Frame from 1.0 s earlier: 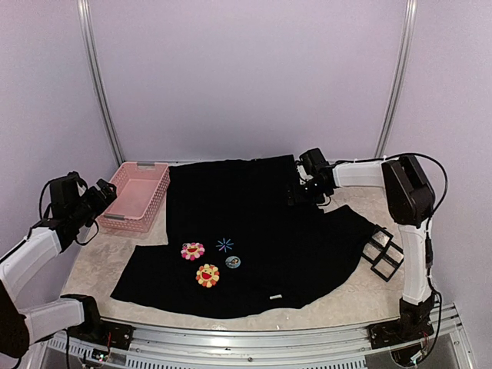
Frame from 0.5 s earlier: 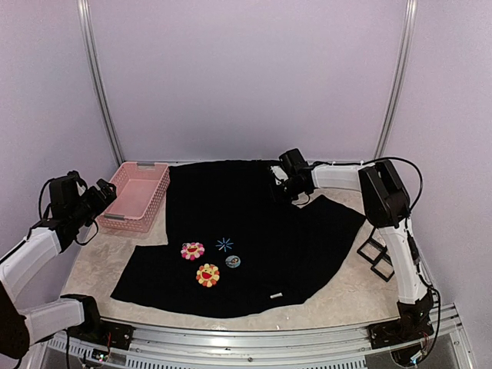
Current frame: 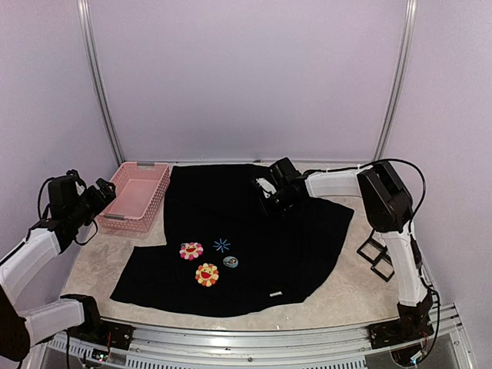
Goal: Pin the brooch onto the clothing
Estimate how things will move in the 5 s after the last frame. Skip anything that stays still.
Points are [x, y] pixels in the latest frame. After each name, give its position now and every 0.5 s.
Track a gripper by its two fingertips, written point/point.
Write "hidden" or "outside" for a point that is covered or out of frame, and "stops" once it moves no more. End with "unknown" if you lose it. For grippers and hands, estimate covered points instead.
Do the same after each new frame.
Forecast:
black T-shirt: [233, 244] [238, 249] [238, 249] [238, 249] [238, 249] [238, 249] [238, 249] [238, 249] [239, 246] [248, 243] [247, 243]
robot's left gripper: [94, 204]/[113, 185] [94, 203]/[112, 184] [93, 202]/[111, 183] [91, 200]/[110, 181] [92, 204]/[111, 185] [93, 205]/[112, 186] [93, 205]/[111, 186] [94, 206]/[112, 187] [96, 207]/[115, 189] [101, 198]/[123, 183] [145, 175]/[171, 173]
robot's right gripper: [255, 216]/[255, 216] [268, 229]/[268, 229] [270, 231]/[283, 228] [339, 182]/[362, 189] [359, 196]/[385, 203] [359, 197]/[385, 203] [353, 195]/[378, 200] [300, 185]/[300, 185] [297, 178]/[297, 178] [312, 159]/[312, 159] [327, 183]/[327, 183]

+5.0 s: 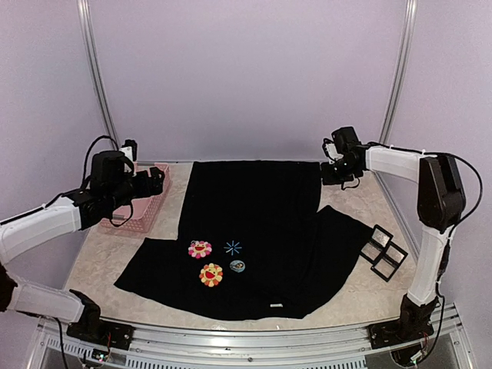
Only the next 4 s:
black T-shirt: [248, 243] [245, 240] [243, 238] [243, 238] [241, 241] [242, 254] [239, 255] [238, 252] [238, 250]
pink flower brooch: [200, 249] [196, 244] [193, 241] [193, 241] [191, 241] [190, 260] [185, 263] [185, 258] [184, 256]
orange and yellow flower brooch: [211, 274] [207, 269] [204, 265] [204, 265] hidden hidden [192, 292] [193, 287] [193, 284]
round blue badge: [238, 266] [233, 260] [230, 254] [230, 255] hidden [228, 278] [224, 281] [224, 275] [224, 273]
black hinged display case: [375, 244] [375, 244] [375, 244] [375, 245] [375, 251] hidden [373, 259] stops
robot's left gripper: [136, 179]/[163, 175] [202, 201]/[220, 205] [190, 199]/[208, 201] [199, 200]/[219, 208] [212, 289]/[220, 297] [195, 322]/[204, 333] [209, 211]/[223, 215] [181, 206]/[194, 207] [168, 170]/[186, 172]
robot's right gripper: [326, 180]/[326, 180] [338, 225]/[338, 225] [353, 228]/[353, 228] [309, 232]/[309, 232] [281, 296]/[281, 296] [291, 307]/[291, 307] [314, 200]/[314, 200] [309, 189]/[309, 189] [304, 170]/[320, 168]

